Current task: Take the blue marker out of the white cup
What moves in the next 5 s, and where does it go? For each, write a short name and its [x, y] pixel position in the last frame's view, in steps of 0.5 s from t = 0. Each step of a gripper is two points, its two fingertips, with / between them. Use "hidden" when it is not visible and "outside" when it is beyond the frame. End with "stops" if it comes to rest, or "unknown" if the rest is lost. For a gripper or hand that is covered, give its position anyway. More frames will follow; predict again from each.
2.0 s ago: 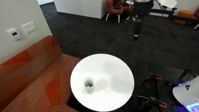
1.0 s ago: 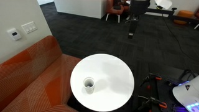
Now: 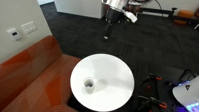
gripper: [104, 36]/[104, 42] [98, 39]/[102, 43] [97, 40]/[101, 44] [96, 46]/[105, 48] [97, 52]/[110, 54] [93, 55]/[104, 58] [93, 55]/[104, 59] [91, 62]/[104, 66] [88, 68]/[101, 71] [85, 71]/[97, 74] [88, 75]/[97, 77]

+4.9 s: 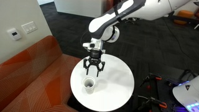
gripper: [87, 74]/[97, 76] [87, 78]/[96, 79] [86, 79]/[94, 79] [86, 80]/[93, 81] [87, 83]/[93, 83] [86, 83]/[91, 83] [85, 83]/[90, 83] [85, 85]/[90, 85] [85, 85]/[90, 85] [85, 86]/[90, 85] [87, 86]/[89, 86]

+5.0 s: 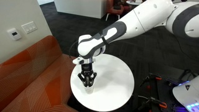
blue marker: [88, 87] [88, 87] [88, 86] [86, 83] [84, 80] [87, 75] [93, 68] [97, 64] [101, 63] [102, 66] [102, 65]
gripper: [87, 86]/[89, 86] [87, 86]/[89, 86] [86, 84]/[89, 84] [83, 82]/[86, 82] [81, 79]/[84, 79] [83, 75]/[86, 76] [90, 66]/[93, 67] [97, 59]/[100, 60] [99, 59]/[101, 60] [100, 62]/[101, 63] [100, 62]/[101, 64]

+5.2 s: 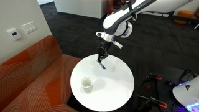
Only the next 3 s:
blue marker: [101, 65] [101, 64] [104, 66] [105, 68] [105, 71] [105, 72] [104, 72]
gripper: [99, 60]/[100, 62] [98, 60]/[98, 61] [101, 62]/[101, 63] [101, 65]/[101, 66] [101, 67]/[101, 69] [101, 67]/[101, 70] [100, 62]/[99, 68]

